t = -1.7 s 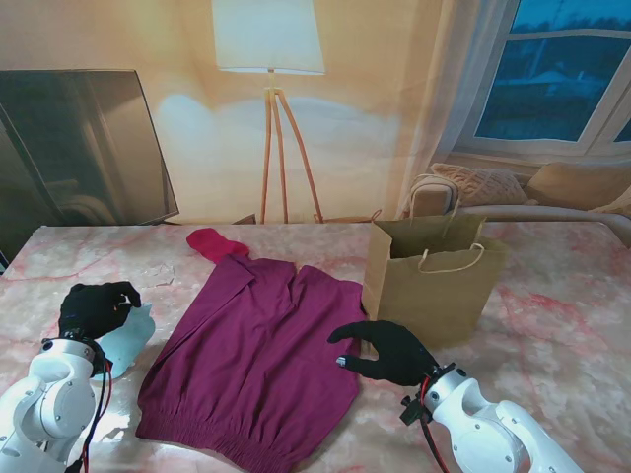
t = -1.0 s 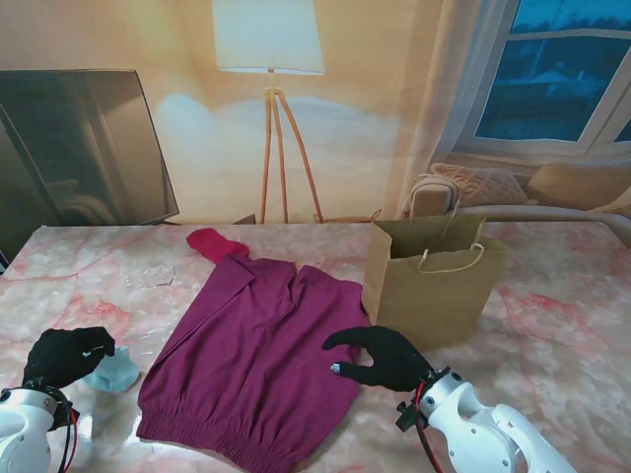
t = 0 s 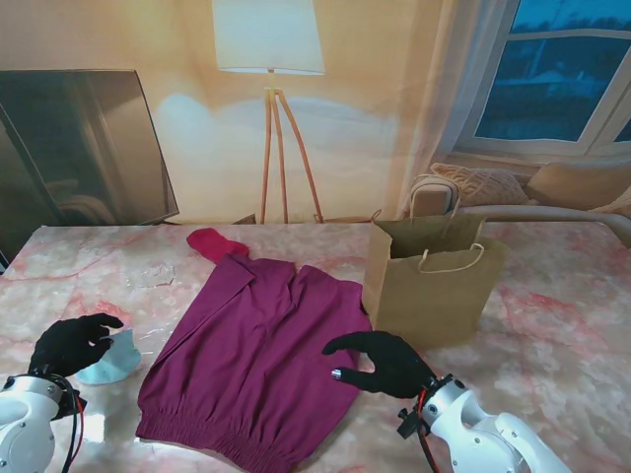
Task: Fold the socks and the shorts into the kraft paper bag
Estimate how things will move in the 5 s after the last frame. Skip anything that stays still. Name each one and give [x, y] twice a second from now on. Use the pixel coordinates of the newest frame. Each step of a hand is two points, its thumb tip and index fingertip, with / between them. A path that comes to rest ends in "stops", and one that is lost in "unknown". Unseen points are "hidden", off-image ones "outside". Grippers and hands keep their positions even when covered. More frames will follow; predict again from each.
light blue sock: [107, 357] [105, 355] [108, 349] [114, 340] [121, 330] [110, 341] [107, 343] [109, 346] [113, 337] [130, 312] [126, 357]
left hand: [109, 341]/[122, 325] [109, 334]/[124, 330] [111, 325]/[127, 324] [115, 315]/[132, 310] [119, 306]/[135, 295] [108, 324]/[122, 314] [98, 332]/[108, 319] [102, 335]/[112, 324] [107, 322]/[118, 311] [111, 297]/[124, 287] [111, 365]/[123, 355]
right hand: [333, 373]/[323, 353] [333, 373]/[323, 353] [333, 372]/[323, 352] [331, 369]/[321, 350] [327, 366]/[317, 348] [323, 367]/[313, 350] [322, 370]/[311, 352] [326, 368]/[315, 350] [327, 370]/[317, 351] [327, 373]/[317, 354] [326, 385]/[316, 365]

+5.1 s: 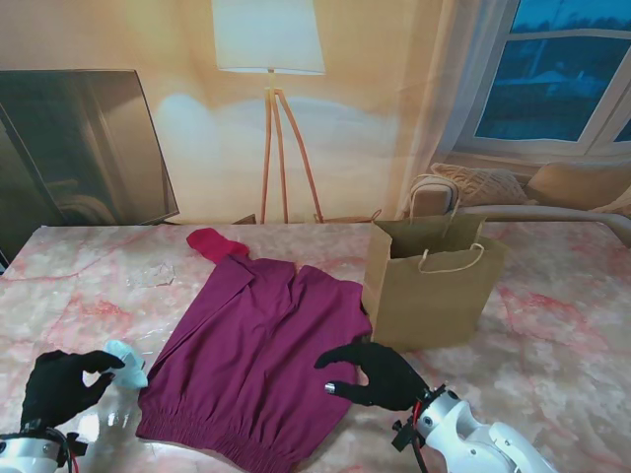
light blue sock: [125, 365] [112, 379] [102, 390] [102, 392] [102, 394] [100, 392] [97, 388] [97, 388] [146, 351] [234, 326] [280, 322]
left hand: [110, 375]/[123, 366] [95, 382]/[107, 371] [82, 386]/[93, 373] [83, 385]/[94, 372] [90, 394]/[97, 388] [105, 413]/[107, 391] [102, 412]/[106, 381] [93, 395]/[101, 383] [142, 346]/[149, 333] [228, 321]/[237, 308] [272, 316]/[282, 303]
right hand: [326, 387]/[315, 367] [322, 393]/[310, 371] [319, 396]/[306, 374] [321, 390]/[309, 371] [321, 391]/[309, 371] [321, 391]/[309, 371] [319, 390]/[308, 370] [319, 385]/[308, 366] [325, 371]/[314, 344] [325, 370]/[317, 312] [323, 357]/[321, 295]

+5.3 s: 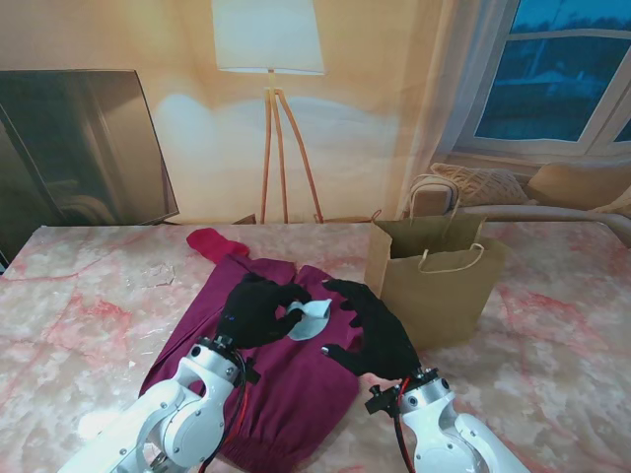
light blue sock: [308, 319] [319, 317] [321, 319] [322, 321] [333, 296] [362, 252] [391, 242] [421, 232] [424, 240] hidden hidden
left hand: [299, 313]/[309, 300] [309, 310]/[320, 297] [314, 315]/[320, 298] [314, 319]/[319, 301] [291, 317]/[298, 295] [257, 313]/[260, 280] [241, 310]/[244, 279] [226, 307]/[228, 279] [220, 307]/[222, 279] [213, 306]/[216, 279] [202, 294]/[205, 273]
right hand: [322, 350]/[323, 284] [325, 339]/[320, 301] [322, 330]/[314, 306] [323, 325]/[314, 312] [340, 297]/[330, 292] [368, 252]/[357, 248] [395, 240]/[385, 235] [422, 229]/[413, 223] [416, 227]/[417, 209] [415, 225]/[418, 205] [393, 258]/[390, 236]

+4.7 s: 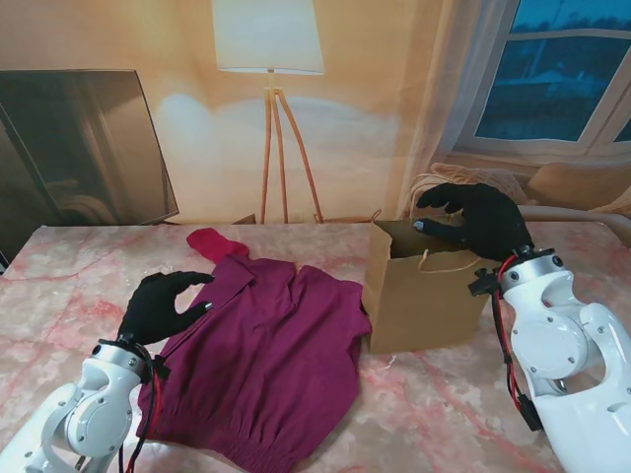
red sock: [216, 246] [216, 246] [216, 246] [216, 246] [216, 246] [216, 246] [216, 246] [215, 246] [214, 246] [205, 247] [191, 258]
left hand: [210, 305]/[213, 279] [196, 287]/[199, 269] [203, 273]/[201, 262] [211, 263]/[206, 255] [219, 257]/[213, 250] [226, 258]/[221, 253] [231, 263]/[225, 258] [231, 264]/[223, 259] [229, 265]/[219, 259] [220, 266]/[208, 261] [207, 274]/[190, 268]
right hand: [415, 225]/[418, 205] [379, 281]/[371, 256] [343, 317]/[334, 301] [334, 325]/[325, 313] [335, 327]/[327, 316] [341, 328]/[333, 319] [340, 330]/[332, 322] [340, 332]/[331, 325] [339, 334]/[330, 327] [336, 336]/[327, 328] [333, 337]/[323, 329]

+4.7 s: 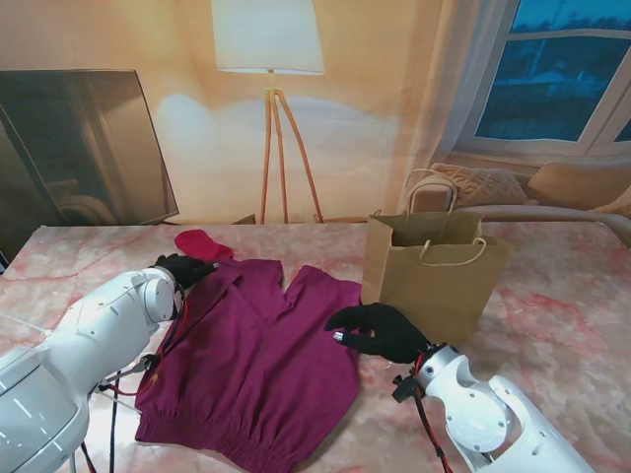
red sock: [202, 247] [183, 267] [164, 287] [143, 311] [122, 344] [119, 344] [119, 344] [119, 343] [116, 341] [111, 337] [111, 336]
left hand: [217, 266]/[204, 262] [199, 281]/[180, 273] [180, 295]/[156, 284] [161, 315]/[130, 300] [134, 345]/[102, 327] [95, 338]/[78, 314] [101, 327]/[75, 307] [94, 328]/[82, 315] [88, 325]/[85, 316] [85, 317]/[84, 307] [89, 314]/[90, 305]
right hand: [335, 336]/[325, 328] [332, 338]/[321, 330] [328, 340]/[317, 331] [324, 344]/[312, 335] [318, 358]/[304, 346] [315, 365]/[300, 353] [311, 362]/[296, 351] stops

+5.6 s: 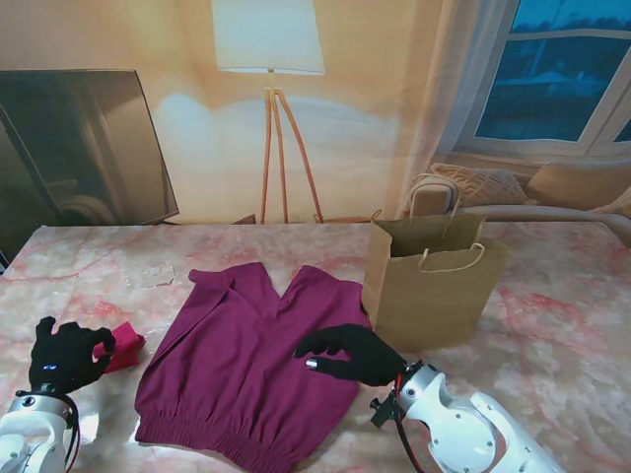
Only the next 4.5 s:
red sock: [117, 348] [116, 356] [115, 359] [116, 359] [129, 340] [169, 331] [199, 336] [219, 339] [242, 325] [268, 301]
left hand: [107, 358]/[110, 348] [112, 362]/[104, 357] [108, 358]/[92, 337] [104, 357]/[98, 337] [117, 336]/[118, 323] [158, 325]/[158, 313] [190, 331]/[189, 318] [210, 334]/[208, 321] [213, 335]/[208, 315] [206, 336]/[198, 304]
right hand: [308, 364]/[295, 356] [307, 364]/[295, 356] [307, 365]/[295, 356] [308, 365]/[296, 357] [309, 358]/[298, 343] [291, 363]/[284, 320] [251, 367]/[247, 302] [234, 349]/[230, 297] [251, 322]/[245, 289] [279, 294]/[271, 277]

